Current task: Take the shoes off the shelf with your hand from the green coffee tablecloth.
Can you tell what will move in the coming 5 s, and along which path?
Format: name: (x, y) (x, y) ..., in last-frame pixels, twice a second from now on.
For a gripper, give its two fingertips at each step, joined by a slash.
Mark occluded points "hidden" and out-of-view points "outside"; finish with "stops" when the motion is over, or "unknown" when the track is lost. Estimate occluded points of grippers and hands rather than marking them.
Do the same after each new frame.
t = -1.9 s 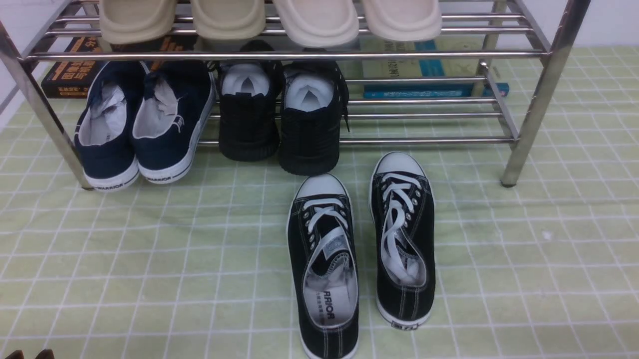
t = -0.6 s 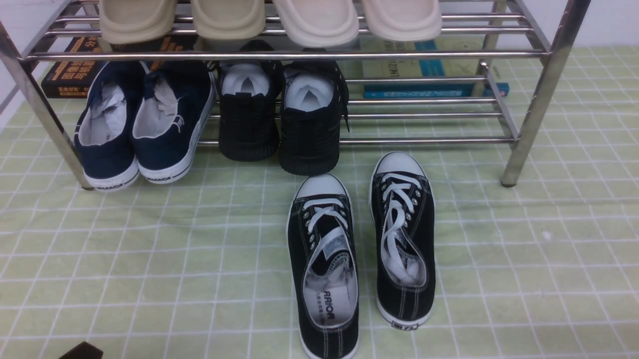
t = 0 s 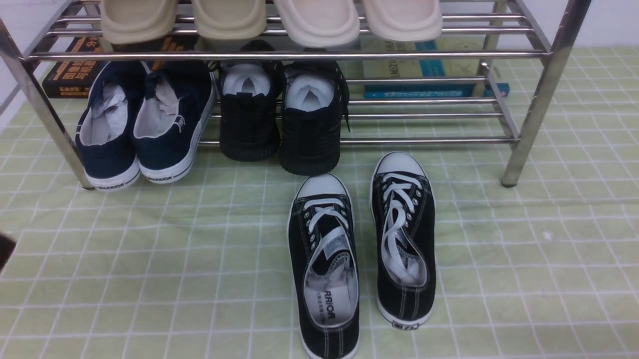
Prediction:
navy slip-on shoe: (110, 126) (110, 126) (110, 126) (110, 126) (111, 127) (77, 137) (52, 239) (88, 275) (120, 266) (135, 265) (141, 272)
robot's left gripper: outside (78, 177)/(86, 174) (51, 139)/(83, 134) (62, 122)/(91, 117) (84, 146)/(104, 143) (47, 140)/(51, 139) outside (42, 308)/(46, 307) (84, 287)/(88, 286) (98, 279)/(107, 274) (74, 207)/(111, 189)

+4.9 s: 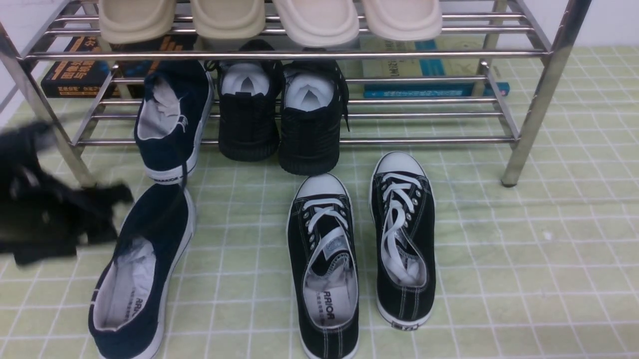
navy slip-on shoe: (174, 120) (174, 120) (168, 138) (159, 170) (170, 206) (233, 248) (203, 239) (206, 252) stops
robot's left gripper: (79, 245)/(116, 229) (101, 138)/(134, 121) (134, 130)/(161, 117) (133, 135)/(135, 134) (135, 217)/(137, 216) (196, 246)/(199, 245) (174, 239)/(176, 238) (179, 260)/(201, 250) (133, 169)/(169, 157) (163, 223)/(163, 223) (178, 227)/(209, 223)

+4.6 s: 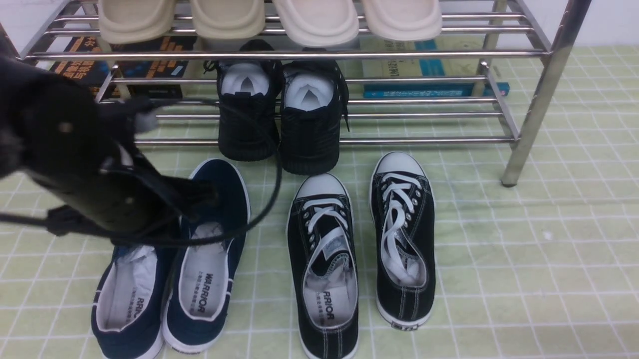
navy slip-on shoe: (207, 254) (207, 254) (208, 253) (207, 254) (207, 254) (218, 256) (229, 259) (225, 263) (222, 267) stops
robot's left gripper: (171, 232)/(175, 231) (180, 224)/(212, 221) (194, 229)/(221, 225) (191, 194)/(228, 187) (205, 213)/(241, 206) (225, 212)/(227, 212) (229, 217)/(231, 217) (218, 225)/(224, 223) (187, 182)/(221, 176) (57, 213)/(57, 213) (41, 284)/(41, 284)

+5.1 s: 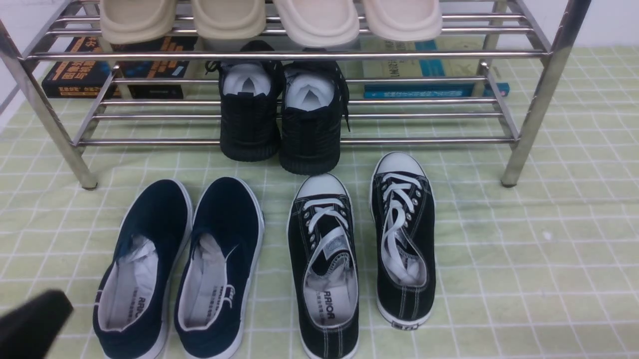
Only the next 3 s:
robot's left gripper: (58, 302)/(59, 302) (96, 343)/(98, 344) outside outside outside stops

